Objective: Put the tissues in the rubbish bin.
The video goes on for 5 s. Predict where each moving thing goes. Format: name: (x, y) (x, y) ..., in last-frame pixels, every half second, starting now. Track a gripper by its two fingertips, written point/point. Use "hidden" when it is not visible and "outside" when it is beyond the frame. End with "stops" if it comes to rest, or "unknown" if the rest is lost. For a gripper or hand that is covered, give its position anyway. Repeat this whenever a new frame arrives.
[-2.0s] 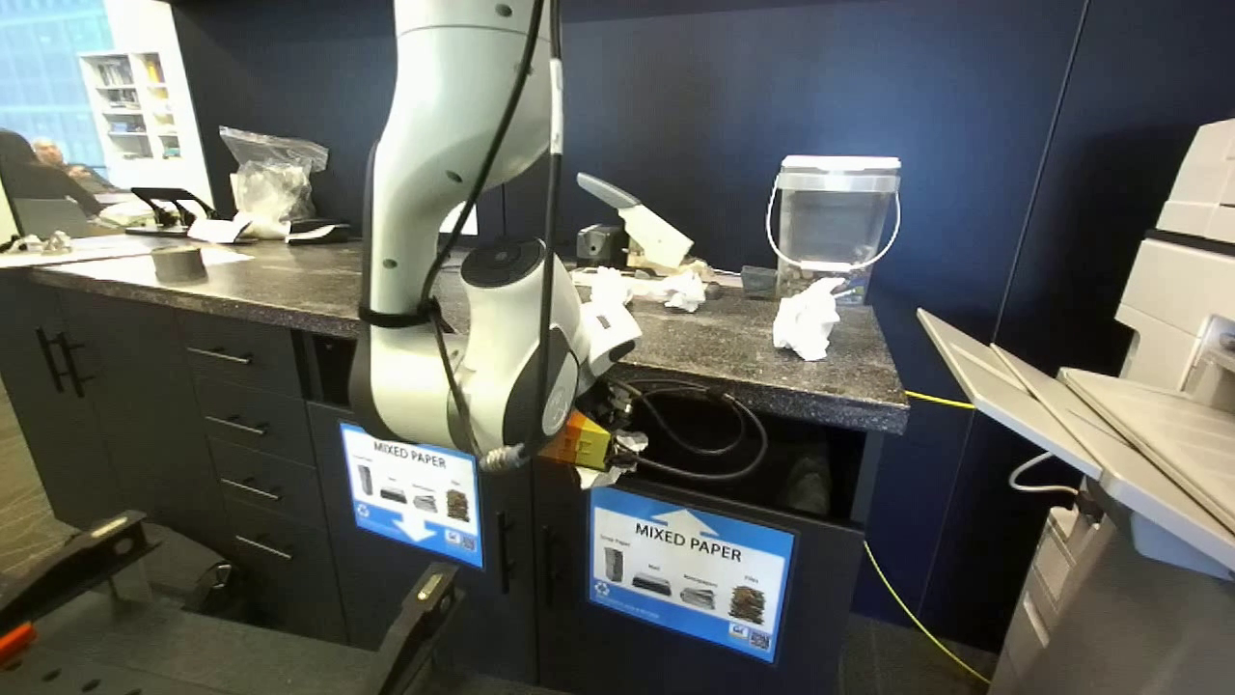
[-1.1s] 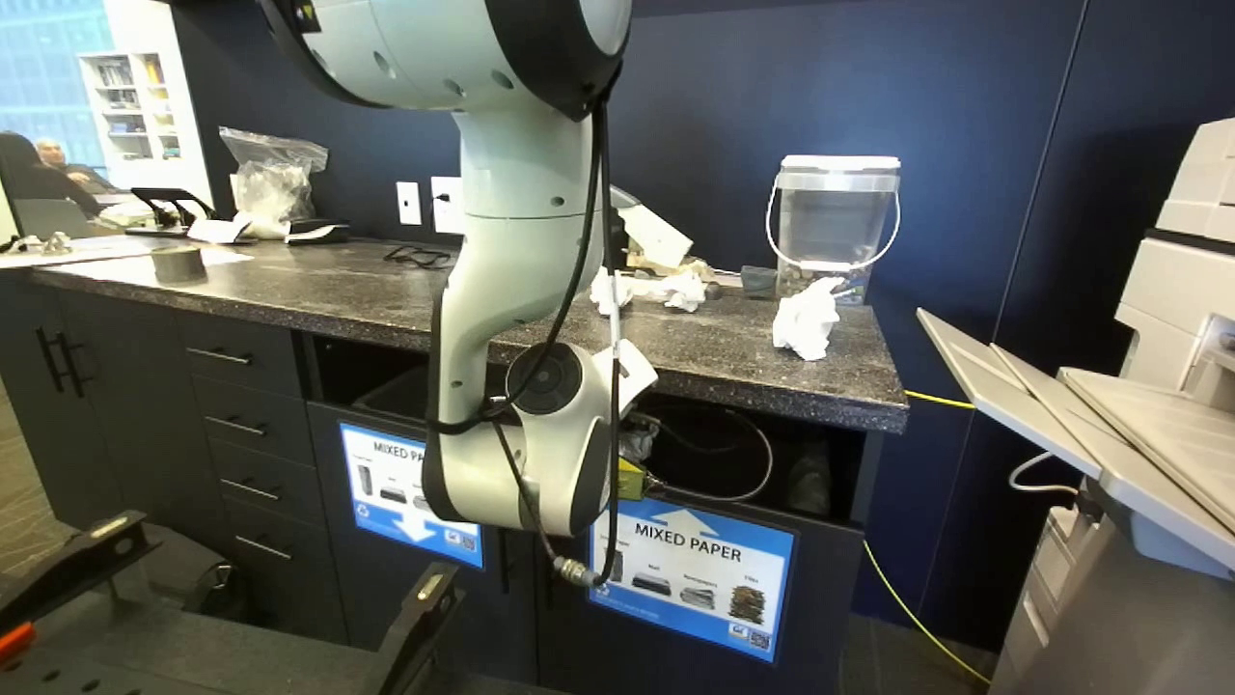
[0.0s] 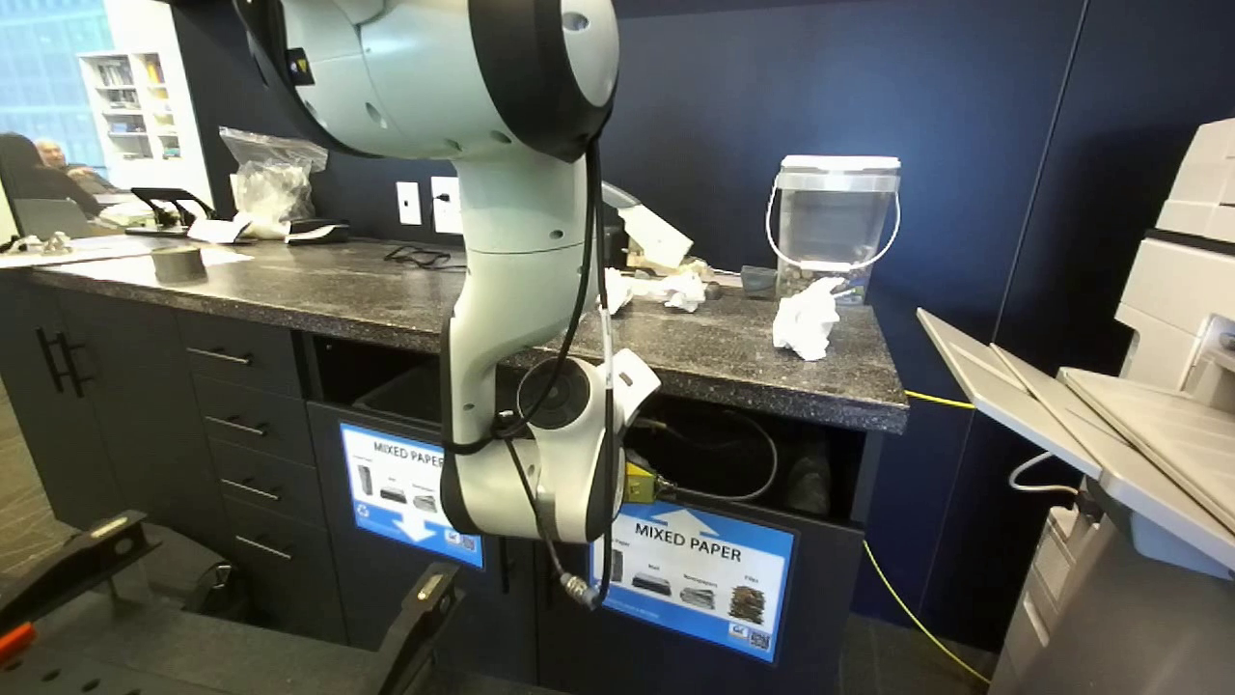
gripper: (639, 430)/(596, 429) (648, 426)/(593, 429) (646, 432)/(586, 446) (638, 396)/(573, 414) (638, 293)/(573, 308) (639, 252)/(581, 259) (641, 267)/(589, 272) (644, 280)/(594, 285) (641, 296)/(602, 300) (631, 300)/(618, 301) (633, 305)/(625, 306)

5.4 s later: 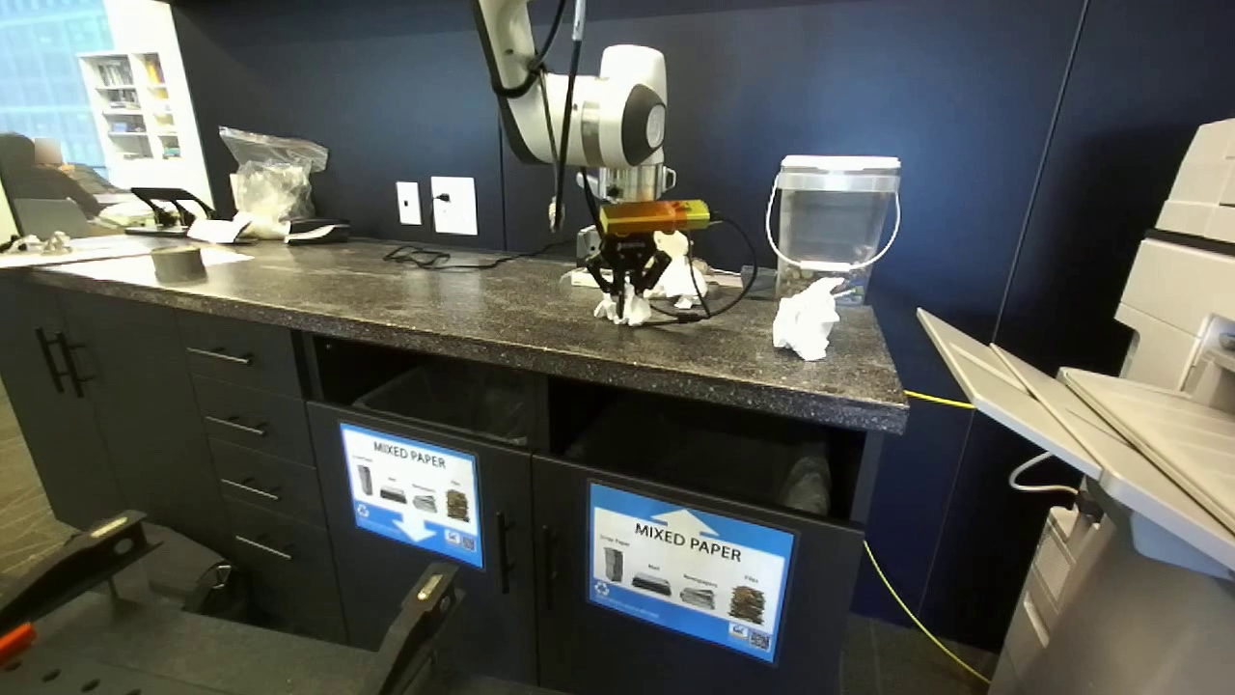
crumpled white tissue: (623, 305) (609, 323) (587, 357) (570, 428) hidden hidden hidden hidden (623, 450) hidden hidden
gripper: (633, 314)/(624, 315) (618, 332)/(608, 333) (596, 368)/(585, 369) (577, 438)/(564, 437) (594, 442)/(584, 440) (610, 439)/(601, 438) (614, 443)/(605, 442) (623, 438)/(615, 436) (632, 433)/(620, 431) (637, 445)/(595, 438) (653, 445)/(598, 444)

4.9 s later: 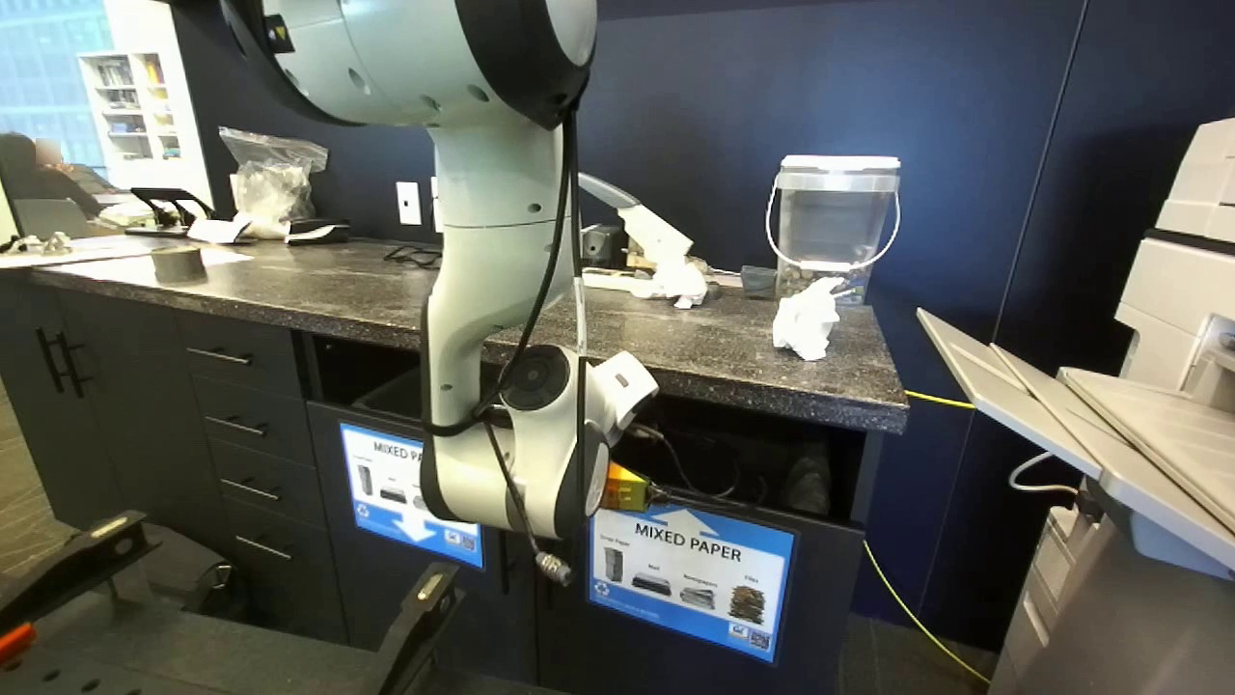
gripper: (650, 445)/(596, 442) (653, 440)/(596, 445) (643, 429)/(580, 447) (656, 344)/(588, 372) (673, 225)/(607, 250) (681, 220)/(619, 233) (701, 228)/(644, 240) (707, 250)/(654, 259) (715, 270)/(665, 278) (719, 280)/(670, 286) (703, 298)/(669, 301)

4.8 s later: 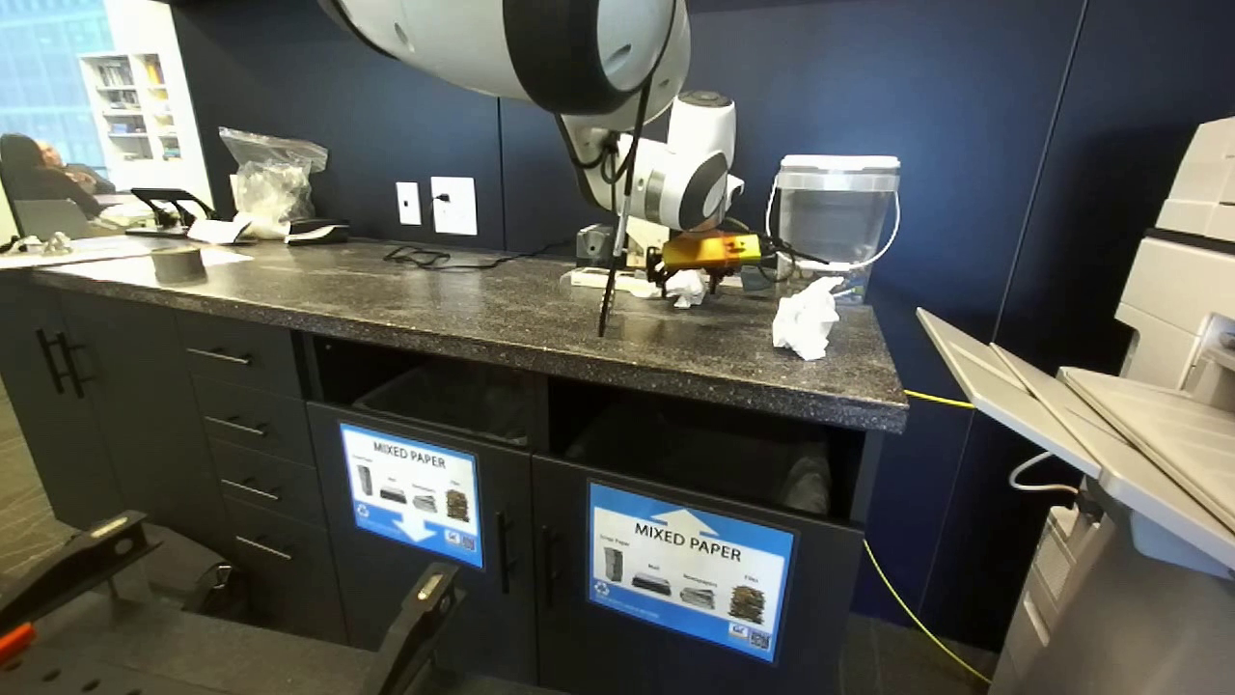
crumpled white tissue: (677, 286) (675, 288) (667, 288) (651, 290) (634, 297) (624, 309) (604, 325) (565, 359) (530, 423) (532, 476) (593, 474)
gripper: (712, 291)/(667, 296) (693, 299)/(675, 301) (686, 303)/(680, 304) (675, 307)/(668, 309) (660, 314)/(653, 316) (657, 327)/(650, 328) (641, 341)/(633, 342) (604, 375)/(594, 376) (541, 461)/(529, 461) (542, 514)/(531, 512) (596, 500)/(587, 499)

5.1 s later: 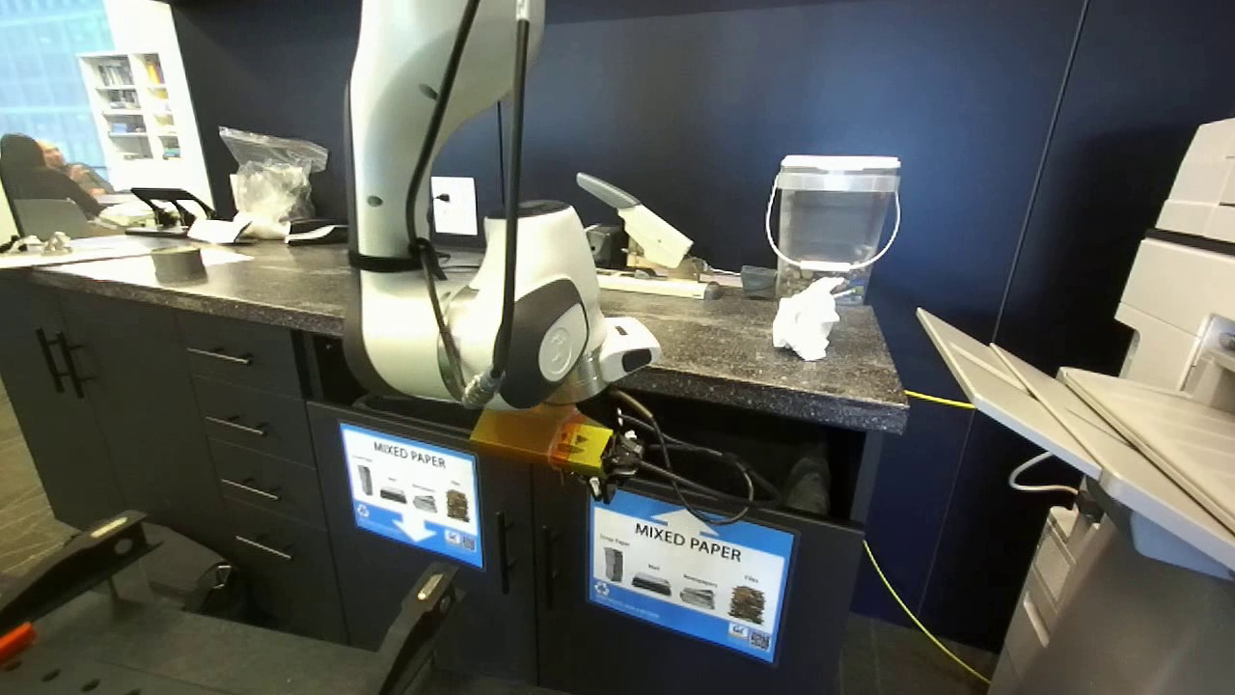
crumpled white tissue: (610, 473) (643, 454) hidden hidden hidden hidden hidden hidden hidden hidden hidden
gripper: (607, 496)/(598, 494) (635, 481)/(627, 479) (639, 468)/(632, 467) (644, 465)/(637, 464) (652, 465)/(630, 461) (663, 463)/(612, 455) (657, 450)/(597, 449) (658, 448)/(587, 454) (705, 357)/(627, 367) (754, 292)/(682, 303) (821, 293)/(752, 298)

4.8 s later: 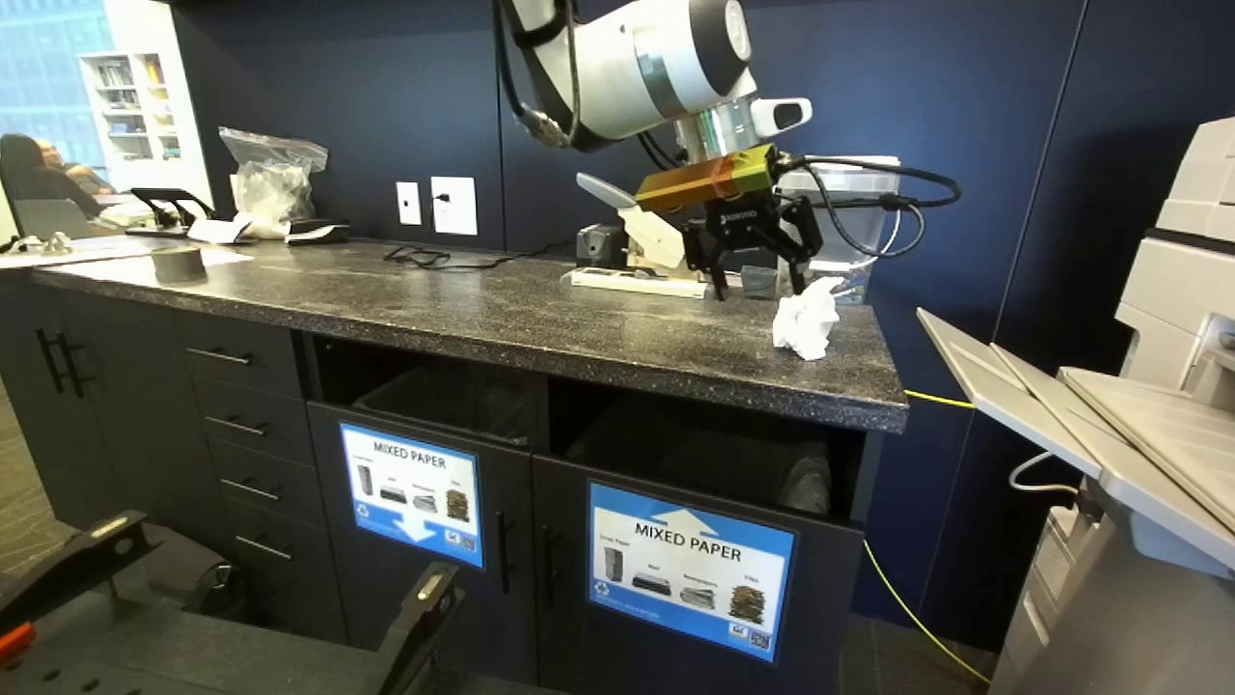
large crumpled white tissue: (807, 320) (807, 320) (807, 320) (805, 324) (806, 324) (791, 322) (740, 320) (677, 333) (606, 379) (564, 429) (562, 440)
gripper: (798, 290)/(727, 298) (821, 304)/(757, 299) (827, 310)/(766, 304) (838, 331)/(779, 325) (824, 342)/(799, 339) (794, 340)/(787, 339) (739, 338)/(731, 338) (675, 353)/(667, 353) (598, 404)/(589, 403) (556, 446)/(546, 444) (570, 457)/(562, 455)

